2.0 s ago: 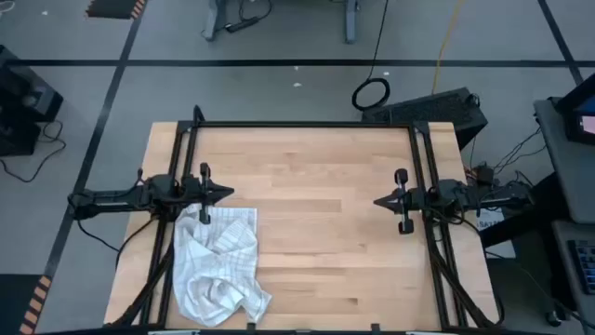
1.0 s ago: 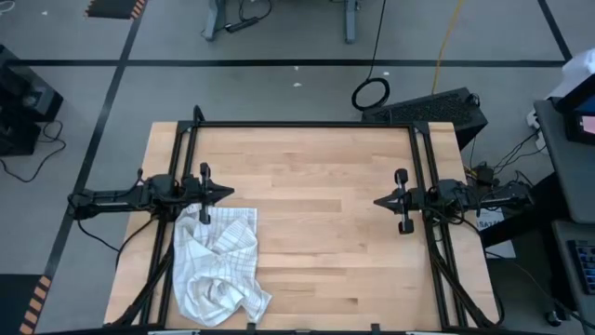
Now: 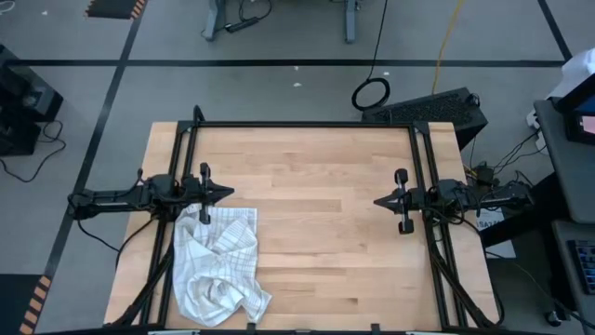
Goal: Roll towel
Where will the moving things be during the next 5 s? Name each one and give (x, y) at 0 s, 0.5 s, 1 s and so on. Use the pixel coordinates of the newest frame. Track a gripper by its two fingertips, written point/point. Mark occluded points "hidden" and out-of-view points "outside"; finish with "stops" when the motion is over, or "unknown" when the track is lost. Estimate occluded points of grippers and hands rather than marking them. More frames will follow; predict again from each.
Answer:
robot's left gripper: (234, 191)/(234, 192) (234, 191)/(234, 192) (234, 191)/(234, 192) (234, 191)/(234, 192) (234, 190)/(234, 192) (234, 189)/(234, 191) (234, 188)/(234, 190) (231, 182)/(231, 183) (245, 197)/(246, 201) (248, 203)/(251, 216) (254, 207)/(255, 216)
robot's right gripper: (374, 202)/(374, 202) (374, 202)/(374, 202) (374, 202)/(374, 202) (375, 200)/(375, 200) (390, 184)/(390, 184) (374, 181)/(374, 181) (356, 191)/(356, 191) (338, 207)/(338, 207) (328, 217)/(328, 217) (323, 226)/(323, 226) (323, 234)/(323, 234)

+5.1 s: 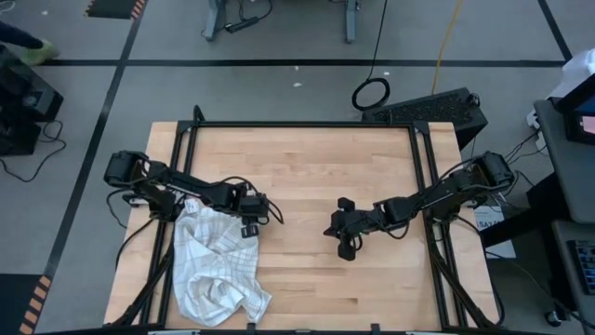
white checked towel: (218, 265) (226, 260) (243, 248) (257, 234) (261, 233) (276, 231) (284, 231) (290, 231) (297, 231) (303, 231) (305, 228)
robot's left gripper: (255, 209)/(256, 214) (269, 200)/(269, 200) (287, 177)/(287, 177) (290, 167)/(290, 168) (296, 166)/(297, 167) (288, 185)/(289, 191) (265, 211)/(267, 226) (256, 201)/(263, 214) (263, 188)/(271, 201) (289, 213)/(290, 230) (292, 227)/(293, 237)
robot's right gripper: (323, 234)/(323, 234) (315, 229)/(315, 229) (305, 225)/(305, 225) (296, 238)/(297, 230) (289, 233)/(289, 232) (314, 216)/(314, 215) (321, 212)/(321, 212) (330, 217)/(330, 217) (346, 223)/(346, 223) (330, 212)/(330, 212) (327, 206)/(327, 206)

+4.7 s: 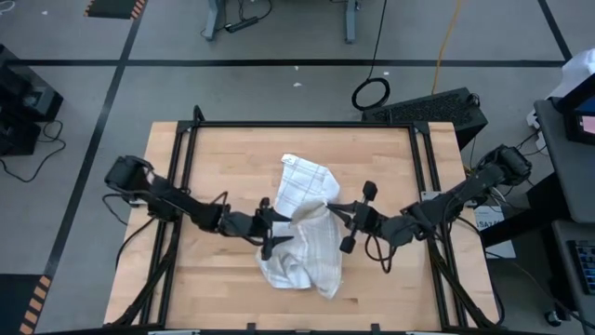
white checked towel: (304, 229) (305, 228) (305, 228) (313, 232) (318, 235) (316, 230) (307, 213) (293, 187) stops
robot's left gripper: (293, 221)/(294, 237) (292, 230)/(293, 230) (288, 232)/(288, 235) (288, 235)/(288, 243) (299, 226)/(299, 239) (307, 227)/(307, 228) (271, 168)/(271, 169) (266, 174)/(270, 183) (264, 206)/(267, 221) (263, 203)/(263, 207) (265, 186)/(265, 187)
robot's right gripper: (327, 205)/(327, 205) (328, 213)/(328, 213) (330, 216)/(330, 216) (336, 212)/(336, 212) (336, 212)/(336, 212) (337, 217)/(337, 217) (339, 231)/(339, 231) (318, 228)/(318, 228) (316, 215)/(316, 215) (317, 214)/(317, 214) (318, 236)/(319, 231)

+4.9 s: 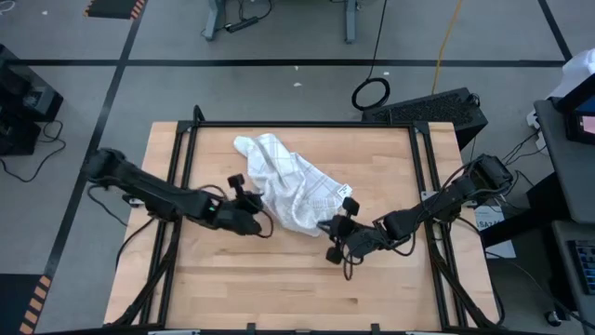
white checked towel: (291, 186) (291, 189) (291, 192) (295, 200) (304, 212) stops
robot's left gripper: (265, 192)/(265, 193) (262, 178)/(262, 179) (267, 183)/(267, 184) (263, 196)/(263, 197) (255, 199)/(255, 200) (256, 185)/(256, 186) (261, 181)/(261, 181) (266, 179)/(266, 180) stops
robot's right gripper: (317, 228)/(318, 225) (327, 245)/(330, 232) (325, 232)/(328, 222) (349, 188)/(349, 188) (360, 175)/(360, 174) (349, 198)/(350, 197) (340, 218)/(344, 209) (325, 228)/(330, 214) (334, 227)/(339, 215) (309, 253)/(309, 241) (303, 240)/(304, 232)

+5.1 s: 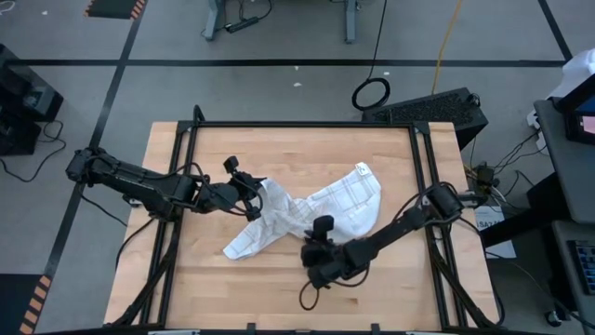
robot's left gripper: (267, 179)/(268, 179) (268, 181)/(268, 182) (274, 196)/(276, 204) (275, 192)/(279, 207) (257, 199)/(261, 214) (254, 196)/(258, 212) (263, 200)/(269, 216) (290, 195)/(297, 209) (300, 198)/(302, 201) (297, 192)/(297, 193) (296, 205)/(296, 205)
robot's right gripper: (305, 235)/(305, 230) (314, 222)/(314, 222) (315, 207)/(315, 207) (315, 195)/(315, 195) (315, 191)/(315, 191) (315, 191)/(315, 191) (314, 190)/(314, 190) (313, 190)/(313, 190) (314, 192)/(314, 192) (325, 199)/(326, 195) (307, 218)/(312, 206)

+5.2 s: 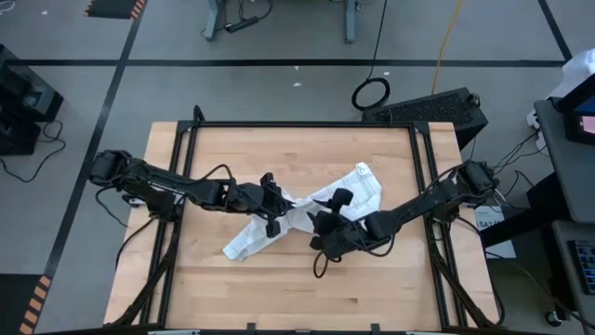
robot's left gripper: (296, 205)/(296, 206) (295, 206)/(295, 206) (297, 202)/(297, 202) (297, 203)/(297, 203) (296, 203)/(296, 203) (279, 206)/(281, 214) (255, 211)/(258, 221) (251, 221)/(256, 230) (253, 226)/(261, 240) (261, 206)/(271, 218) (267, 201)/(267, 202)
robot's right gripper: (308, 211)/(313, 201) (310, 202)/(310, 202) (316, 207)/(316, 206) (311, 202)/(315, 192) (314, 192)/(314, 192) (328, 186)/(328, 186) (335, 182)/(335, 182) stops

